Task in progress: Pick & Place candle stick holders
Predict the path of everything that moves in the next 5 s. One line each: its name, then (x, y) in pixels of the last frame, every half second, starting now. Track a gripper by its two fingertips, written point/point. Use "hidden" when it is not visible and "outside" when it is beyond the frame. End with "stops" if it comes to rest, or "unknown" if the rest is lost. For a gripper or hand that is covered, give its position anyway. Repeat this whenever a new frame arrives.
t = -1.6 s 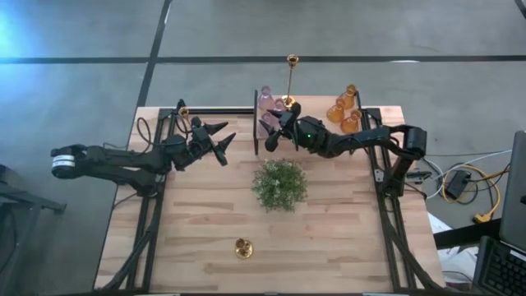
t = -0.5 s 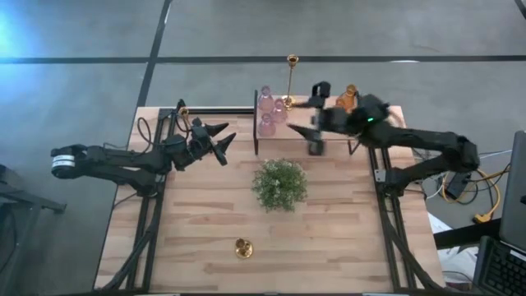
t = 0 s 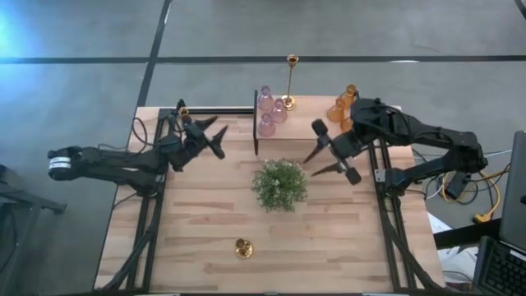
tall gold candlestick holder: (192, 129) (192, 129) (192, 129) (192, 129) (192, 129) (193, 129) (195, 127) (206, 116) (230, 111) (253, 105) (269, 102)
robot's left gripper: (220, 117)/(229, 125) (201, 128)/(213, 134) (188, 136)/(200, 139) (183, 134)/(194, 136) (184, 128)/(196, 129) (184, 119)/(195, 120) (197, 118)/(197, 118) (211, 105)/(211, 105) (235, 105)/(235, 105) (267, 92)/(267, 92) (278, 97)/(278, 97)
robot's right gripper: (311, 173)/(304, 162) (311, 183)/(306, 176) (307, 178)/(304, 173) (304, 173)/(301, 168) (300, 164)/(298, 159) (300, 159)/(298, 153) (300, 156)/(299, 153) (300, 156)/(299, 152) (291, 143)/(291, 139) (280, 118)/(281, 115) (274, 112)/(276, 106)

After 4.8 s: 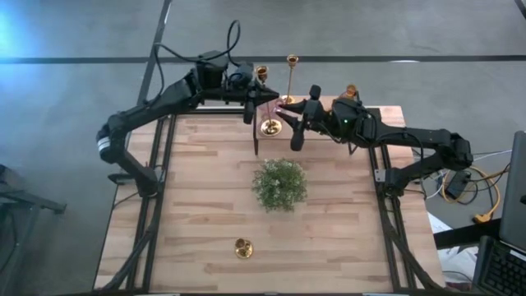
tall gold candlestick holder: (267, 102) (273, 102) (278, 101) (289, 99) (321, 90) (322, 84) (323, 80) (322, 81) (323, 83) (324, 95) (321, 113)
robot's left gripper: (277, 95)/(277, 95) (279, 99)/(279, 99) (278, 101)/(278, 101) (274, 87)/(276, 98) (264, 72)/(272, 86) (261, 68)/(270, 82) (261, 68)/(270, 82) (261, 69)/(270, 83) (261, 71)/(269, 85) (277, 86)/(280, 102) (294, 108)/(292, 124)
robot's right gripper: (277, 112)/(279, 106) (268, 110)/(270, 104) (262, 107)/(262, 106) (281, 99)/(281, 99) (315, 86)/(315, 86) (320, 76)/(320, 76) (318, 76)/(318, 76) (317, 76)/(318, 76) (317, 75)/(317, 75) (316, 89)/(316, 89) (314, 112)/(314, 112)

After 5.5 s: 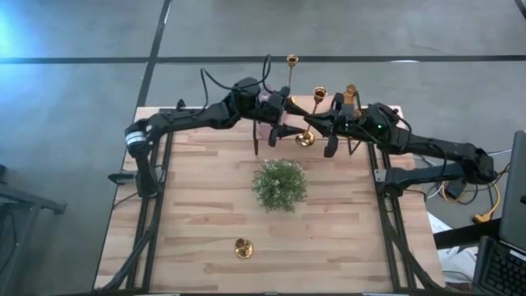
tall gold candlestick holder: (311, 118) (307, 117) (307, 118) (307, 120) (308, 120) (309, 119) (321, 96) (323, 82) (323, 78) (324, 82) (326, 83)
robot's left gripper: (308, 115)/(304, 130) (311, 121)/(308, 131) (310, 125)/(309, 126) (309, 126)/(309, 126) (309, 127)/(309, 128) (310, 123)/(309, 127) (301, 93)/(304, 107) (287, 80)/(293, 94) (270, 70)/(279, 83) (258, 66)/(267, 79) (257, 68)/(266, 81)
robot's right gripper: (305, 117)/(305, 117) (300, 116)/(300, 116) (299, 119)/(299, 119) (304, 121)/(304, 116) (301, 115)/(301, 111) (303, 108)/(303, 108) (313, 91)/(313, 91) (323, 65)/(323, 65) (320, 63)/(321, 63) (323, 66)/(323, 66) (324, 68)/(324, 68)

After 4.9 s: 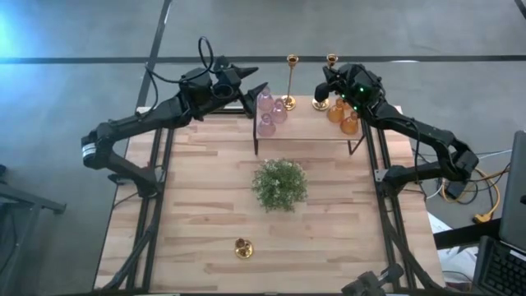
robot's left gripper: (257, 68)/(266, 81) (257, 68)/(266, 81) (257, 68)/(266, 81) (257, 68)/(266, 81) (257, 68)/(265, 81) (250, 75)/(258, 89) (231, 132)/(234, 145) (220, 200)/(217, 214) (222, 220)/(219, 233) (236, 236)/(231, 249) (248, 244)/(243, 255)
robot's right gripper: (324, 68)/(324, 68) (323, 68)/(324, 68) (323, 70)/(324, 69) (322, 71)/(327, 68) (326, 82)/(333, 77) (329, 117)/(331, 111) (335, 134)/(335, 129) stops

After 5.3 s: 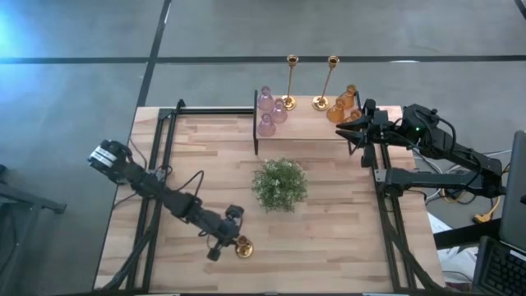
short gold candlestick holder: (243, 246) (247, 242) (264, 196) (281, 150) (288, 130) (289, 130) (290, 134) (293, 134) (298, 132) (320, 125) (319, 112)
robot's left gripper: (246, 247)/(246, 247) (248, 241)/(247, 242) (267, 151)/(267, 151) (286, 131)/(286, 132) (290, 122)/(290, 122) (289, 124)/(290, 125) (290, 129)/(290, 130) (291, 132)/(291, 133) (287, 125)/(289, 132) (262, 98)/(270, 110) (237, 108)/(246, 117)
robot's right gripper: (335, 131)/(336, 127) (335, 131)/(335, 128) (316, 140)/(316, 137) (302, 140)/(303, 136) (301, 136)/(303, 133) (295, 138)/(297, 135) (290, 138)/(295, 132) (286, 135)/(289, 131) (292, 127)/(292, 127) (314, 120)/(314, 120) (315, 108)/(315, 108)

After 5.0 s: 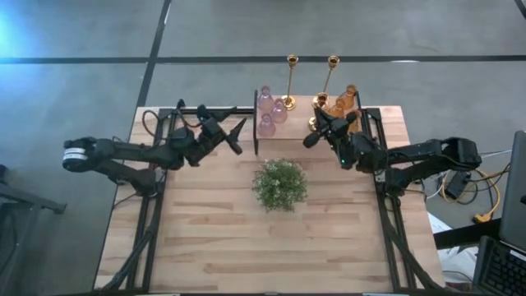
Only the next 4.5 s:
short gold candlestick holder: (320, 113) (310, 107) stops
robot's left gripper: (238, 106)/(247, 116) (234, 121)/(242, 130) (229, 134)/(236, 144) (222, 144)/(228, 154) stops
robot's right gripper: (315, 109)/(316, 109) (306, 103)/(306, 103) (304, 103)/(304, 103) (303, 104)/(304, 104) (303, 104)/(304, 104) (303, 106)/(304, 105) (301, 107)/(304, 105) (302, 111)/(309, 107) (312, 123)/(319, 119) (313, 175)/(314, 173)

